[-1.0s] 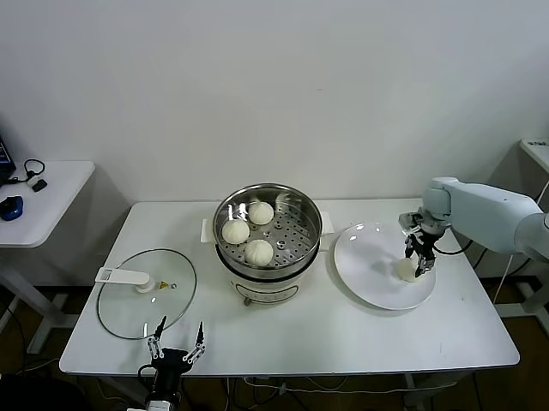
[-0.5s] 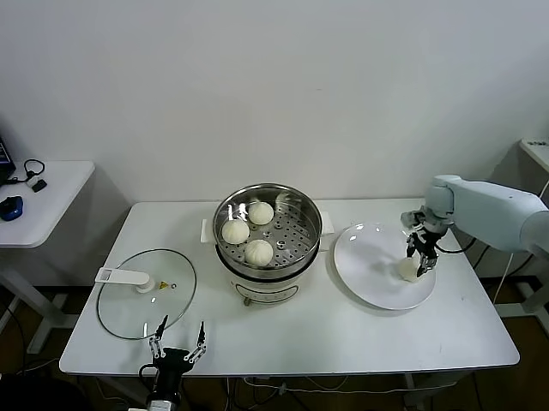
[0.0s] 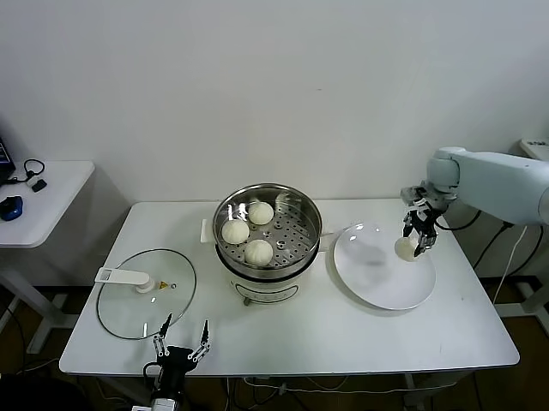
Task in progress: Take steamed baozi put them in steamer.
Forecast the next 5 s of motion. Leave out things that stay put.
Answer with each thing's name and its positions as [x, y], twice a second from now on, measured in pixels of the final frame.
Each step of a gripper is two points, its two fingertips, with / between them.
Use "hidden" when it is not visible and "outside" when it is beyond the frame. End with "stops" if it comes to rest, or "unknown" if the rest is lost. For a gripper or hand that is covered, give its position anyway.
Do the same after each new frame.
white baozi: [407, 249] [387, 220] [367, 198] [343, 206] [319, 214] [298, 221] [293, 226] stops
robot's right gripper: [405, 237]/[415, 255] [391, 212]/[401, 230] [363, 181]/[374, 201] [323, 186]/[332, 206] [303, 200]/[311, 219] [297, 208]/[303, 226] [291, 212]/[296, 231] [290, 201]/[297, 228] [297, 175]/[302, 203] [305, 140]/[300, 171] [314, 129]/[298, 158]

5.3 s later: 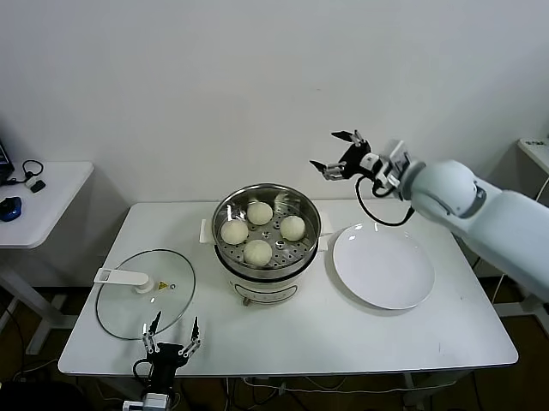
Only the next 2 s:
robot's right gripper: [334, 132]/[312, 159] [348, 155]/[317, 177] [382, 194]/[347, 206] [399, 251]/[362, 255] [400, 284]/[362, 286]

